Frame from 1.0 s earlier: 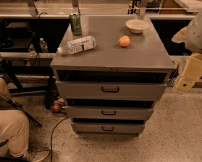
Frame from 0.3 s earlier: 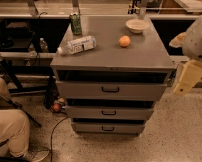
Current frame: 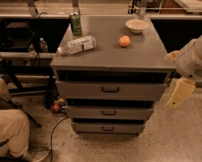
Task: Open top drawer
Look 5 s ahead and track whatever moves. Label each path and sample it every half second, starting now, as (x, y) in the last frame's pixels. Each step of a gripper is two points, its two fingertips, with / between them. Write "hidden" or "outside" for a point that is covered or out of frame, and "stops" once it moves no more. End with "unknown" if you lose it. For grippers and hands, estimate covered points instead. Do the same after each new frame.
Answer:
grey top drawer: (111, 86) (111, 86) (111, 86) (111, 86) (111, 86) (111, 86) (111, 86) (111, 86) (111, 86) (111, 87) (111, 90)
robot gripper: (164, 58)/(167, 105) (153, 72)/(152, 117) (153, 71)/(151, 116) (152, 73)/(150, 117) (149, 78)/(147, 119) (146, 78)/(144, 116) (141, 76)/(140, 111) (139, 77)/(137, 107) (136, 80)/(134, 100) (137, 82)/(135, 96) (138, 88)/(136, 101)

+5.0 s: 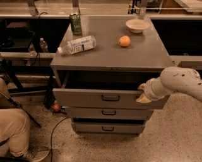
grey top drawer: (111, 90) (111, 91) (111, 93) (111, 95) (110, 98) (110, 99) (110, 103) (110, 105) stops
robot gripper: (138, 88)/(136, 101) (138, 89)/(137, 101) (139, 94)/(139, 106) (140, 97)/(139, 110) (141, 103)/(140, 116) (142, 104)/(141, 118) (143, 111)/(141, 126) (143, 116)/(141, 132) (143, 116)/(142, 132) (144, 115)/(143, 131) (152, 104)/(149, 132)

